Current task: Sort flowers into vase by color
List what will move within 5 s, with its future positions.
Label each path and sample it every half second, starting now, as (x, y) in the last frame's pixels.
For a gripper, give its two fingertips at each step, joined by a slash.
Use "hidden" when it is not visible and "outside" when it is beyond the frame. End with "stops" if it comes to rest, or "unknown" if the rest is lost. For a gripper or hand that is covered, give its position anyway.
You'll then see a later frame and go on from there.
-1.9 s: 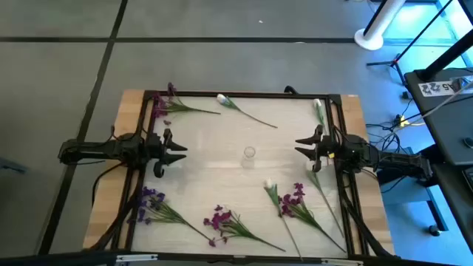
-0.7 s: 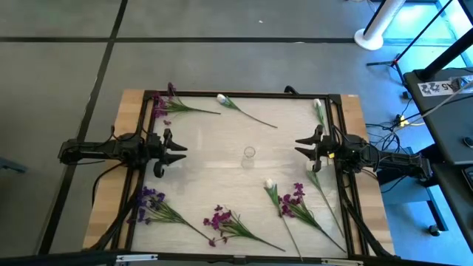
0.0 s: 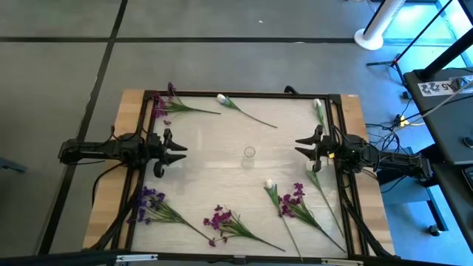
magenta flower bunch: (176, 106) (176, 106) (176, 106) (176, 106) (176, 106) (176, 106) (176, 106) (177, 107) (181, 109) (185, 111) (191, 117)
robot's left gripper: (187, 151)/(186, 156) (187, 151)/(186, 156) (186, 149)/(185, 155) (175, 127)/(174, 133) (187, 106)/(191, 107) (185, 105)/(192, 104) (179, 106)/(187, 102) (172, 105)/(178, 99) (168, 108)/(174, 102) (173, 113)/(177, 109) (192, 109)/(192, 109)

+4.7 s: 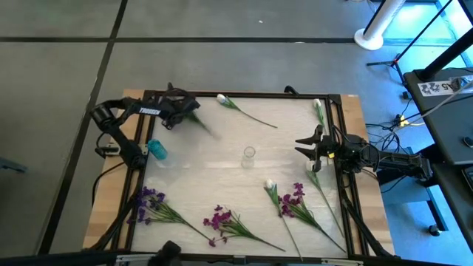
magenta flower bunch: (186, 112) (194, 120) (202, 128) (208, 130) (211, 121) (213, 112) (210, 112) (197, 125) (195, 140) (224, 153) (240, 150)
robot's left gripper: (181, 112)/(182, 111) (201, 115)/(202, 115) (205, 131)/(212, 133) (201, 134)/(208, 136) (203, 137)/(209, 139) (219, 131)/(219, 131) (204, 113)/(205, 113) (197, 129)/(197, 129) (197, 148)/(197, 149) (228, 158)/(228, 159) (242, 155)/(242, 156)
robot's right gripper: (295, 148)/(295, 142) (295, 148)/(295, 142) (295, 148)/(295, 142) (295, 148)/(295, 142) (295, 148)/(295, 142) (295, 148)/(295, 142) (295, 148)/(295, 142) (295, 148)/(295, 142) (297, 143)/(297, 138) (301, 140)/(300, 134) (265, 167)/(263, 158)

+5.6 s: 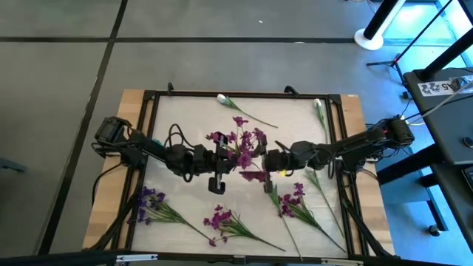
magenta flower bunch: (242, 150) (244, 150) (246, 150) (239, 146) (230, 141) (210, 132) (172, 117) (143, 105) stops
robot's left gripper: (241, 158)/(241, 158) (246, 159)/(246, 163) (240, 148)/(241, 158) (250, 148)/(252, 158) (252, 155)/(252, 156) (209, 131)/(209, 131) (167, 120)/(167, 121) (151, 121)/(151, 121) stops
robot's right gripper: (237, 170)/(236, 157) (235, 162)/(235, 161) (247, 160)/(247, 160) (249, 158)/(249, 157) (248, 159)/(248, 156) (258, 162)/(258, 148) (260, 160)/(263, 147) stops

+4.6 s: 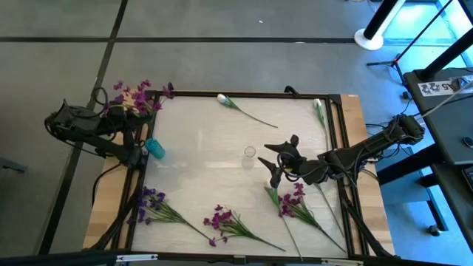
magenta flower bunch: (141, 104) (142, 105) (149, 108) (155, 116) (161, 125) (166, 133) (171, 140) (170, 144) stops
teal vase: (155, 149) (155, 149) (161, 148) (168, 150) (175, 152) (181, 154) stops
robot's left gripper: (152, 117)/(152, 118) (152, 119)/(152, 119) (160, 120)/(160, 121) (171, 124)/(171, 125) (178, 133)/(179, 135) (173, 137)/(174, 143) (168, 141)/(170, 149) (153, 151)/(154, 159) (150, 150)/(145, 158) (159, 179)/(150, 186) (164, 215)/(158, 223)

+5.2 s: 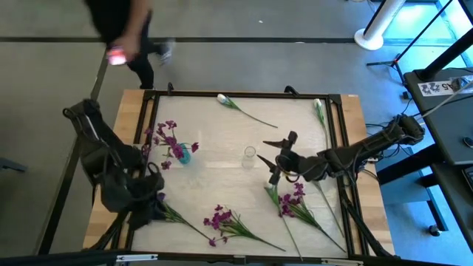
violet flower bunch: (164, 211) (164, 211) (164, 211) (164, 211) (167, 208) (176, 190) (175, 189) (174, 188) (176, 188) (191, 187) (207, 186)
magenta flower bunch: (234, 228) (234, 228) (234, 228) (234, 228) (235, 226) (241, 218) stops
robot's left gripper: (166, 211)/(166, 218) (155, 218)/(162, 220) (164, 216)/(175, 216) (165, 221)/(176, 220) (183, 204)/(193, 203) (190, 197)/(200, 196) (186, 194)/(195, 193) (171, 200)/(172, 200) (176, 199)/(186, 197) (188, 198)/(198, 198) (204, 199)/(209, 203)
robot's right gripper: (257, 154)/(263, 141) (255, 156)/(259, 139) (260, 171)/(260, 150) (275, 190)/(271, 171) (279, 193)/(274, 175) (279, 191)/(275, 173) (280, 191)/(276, 172) (282, 190)/(278, 171) (282, 190)/(278, 172) stops

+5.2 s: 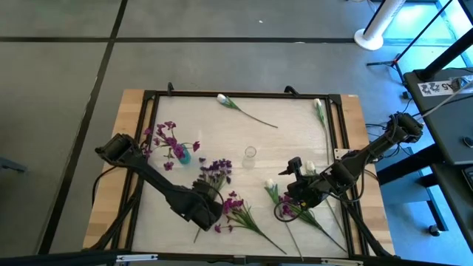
violet flower bunch: (213, 185) (219, 185) (226, 184) (233, 180) (249, 163) (272, 150) (234, 94) (199, 76) (183, 85) (177, 93) (175, 100)
robot's left gripper: (202, 198)/(209, 201) (211, 190)/(220, 193) (213, 192)/(218, 195) (237, 187)/(237, 187) (235, 170)/(235, 171) (261, 160)/(261, 160) (227, 99)/(227, 99) (195, 94)/(195, 94) (184, 106)/(184, 106) (178, 112)/(178, 113) (178, 120)/(178, 120)
robot's right gripper: (284, 193)/(279, 175) (284, 193)/(280, 175) (285, 193)/(280, 174) (282, 187)/(278, 168) (273, 187)/(271, 167) (272, 188)/(273, 168) (271, 185)/(273, 165) (265, 176)/(268, 156) (258, 175)/(260, 155) stops

